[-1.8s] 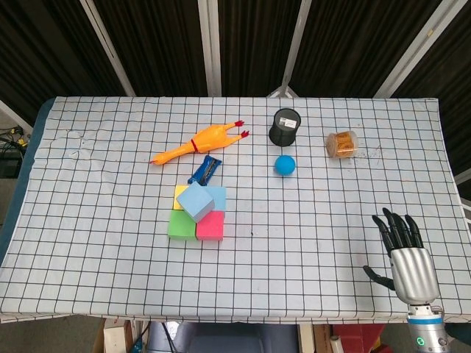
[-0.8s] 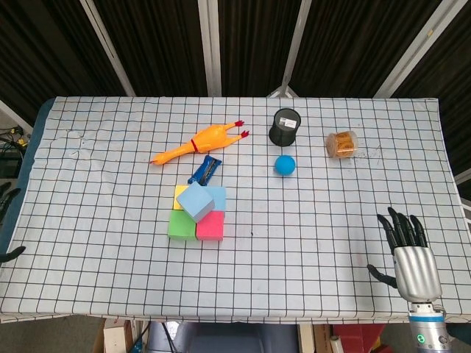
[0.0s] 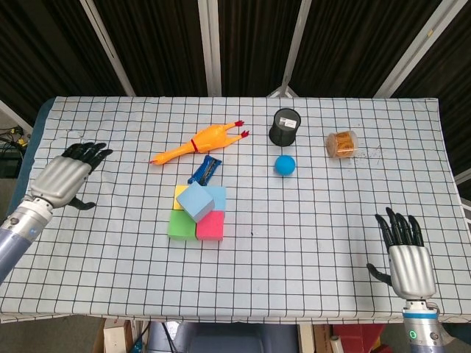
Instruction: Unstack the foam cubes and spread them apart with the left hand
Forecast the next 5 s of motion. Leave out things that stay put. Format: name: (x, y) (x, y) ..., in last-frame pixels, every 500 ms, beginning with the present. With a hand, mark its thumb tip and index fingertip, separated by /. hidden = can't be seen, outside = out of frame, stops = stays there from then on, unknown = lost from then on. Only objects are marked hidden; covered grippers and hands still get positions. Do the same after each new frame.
light blue foam cube: (196, 202) (196, 202) (196, 202) (196, 203) (185, 197) hidden hidden (140, 151) (152, 139) (160, 137) (160, 137)
left robot hand: (95, 204)/(112, 152) (139, 207)/(163, 159) (171, 217)/(196, 172) (188, 221)/(210, 182) (186, 216)/(202, 185) (134, 203)/(150, 171) (121, 195)/(137, 161) (138, 192)/(155, 151) (129, 216)/(148, 170) (109, 245)/(130, 198) (147, 243)/(167, 198)
right robot hand: (368, 265)/(376, 215) (369, 263)/(378, 214) (372, 263)/(382, 213) (376, 262)/(389, 212) (377, 262)/(390, 212) (376, 263)/(389, 213) (373, 262)/(384, 212) (374, 262)/(385, 211) (375, 262)/(388, 211) (376, 263)/(389, 212) (379, 262)/(393, 211)

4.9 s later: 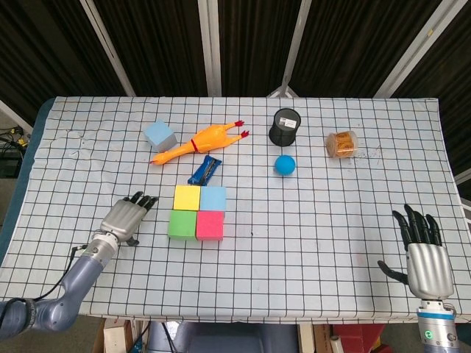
yellow foam cube: (187, 199) (195, 200) (206, 201) (208, 201) (207, 200) (207, 200) (207, 200) (207, 200) (207, 201) (206, 205) (210, 216)
light blue foam cube: (213, 200) (220, 200) (231, 200) stops
green foam cube: (183, 225) (183, 226) (185, 227) (164, 228) (126, 230) (112, 231) (108, 233) stops
red foam cube: (210, 226) (211, 226) (212, 228) (213, 228) (213, 228) (213, 228) (213, 228) (213, 228) (213, 228) (214, 231) (222, 240)
left robot hand: (138, 243)/(158, 198) (161, 242)/(180, 201) (173, 242)/(191, 207) (154, 244)/(172, 209) (114, 248)/(133, 210) (111, 248)/(133, 203) (141, 234)/(160, 186) (176, 224)/(193, 178) (194, 223)/(212, 181) (199, 223)/(216, 186) (205, 232)/(220, 197)
right robot hand: (379, 262)/(393, 211) (380, 262)/(394, 211) (381, 262)/(396, 211) (382, 261)/(398, 210) (381, 260)/(397, 210) (380, 261)/(395, 211) (379, 262)/(395, 211) (382, 261)/(398, 210) (385, 260)/(404, 210) stops

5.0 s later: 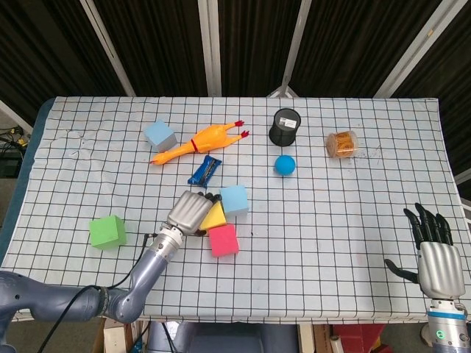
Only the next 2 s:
yellow foam cube: (210, 217) (220, 237) (184, 214) (172, 204) (172, 207)
red foam cube: (223, 240) (241, 271) stops
left robot hand: (205, 232)/(220, 198) (212, 252)/(230, 216) (176, 229)/(194, 193) (164, 219)/(184, 181) (167, 218)/(187, 172)

